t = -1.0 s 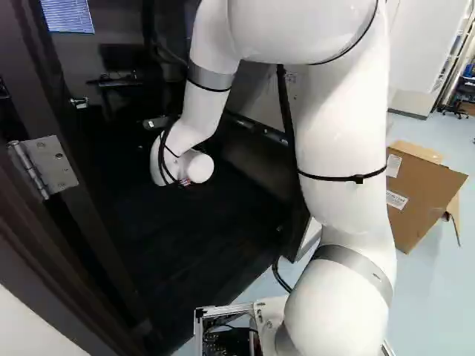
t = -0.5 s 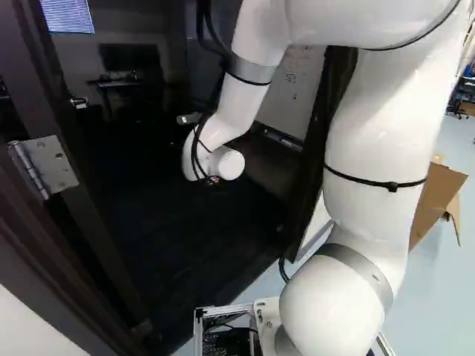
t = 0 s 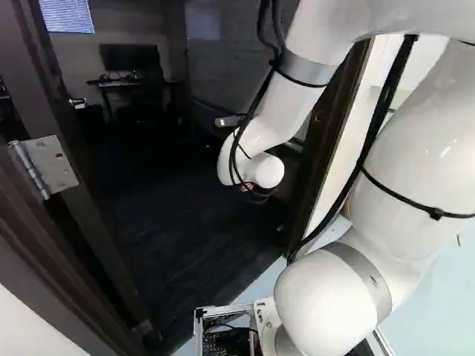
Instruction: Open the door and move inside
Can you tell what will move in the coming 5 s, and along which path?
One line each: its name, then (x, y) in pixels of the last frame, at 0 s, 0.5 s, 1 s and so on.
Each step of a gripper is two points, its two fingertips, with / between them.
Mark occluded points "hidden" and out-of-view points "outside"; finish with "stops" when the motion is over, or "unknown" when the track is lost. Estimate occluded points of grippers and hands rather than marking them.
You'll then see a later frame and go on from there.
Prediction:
robot's right gripper: (207, 146)/(237, 142) (230, 153)/(261, 150) (243, 159)/(274, 158) (246, 161)/(278, 160) stops

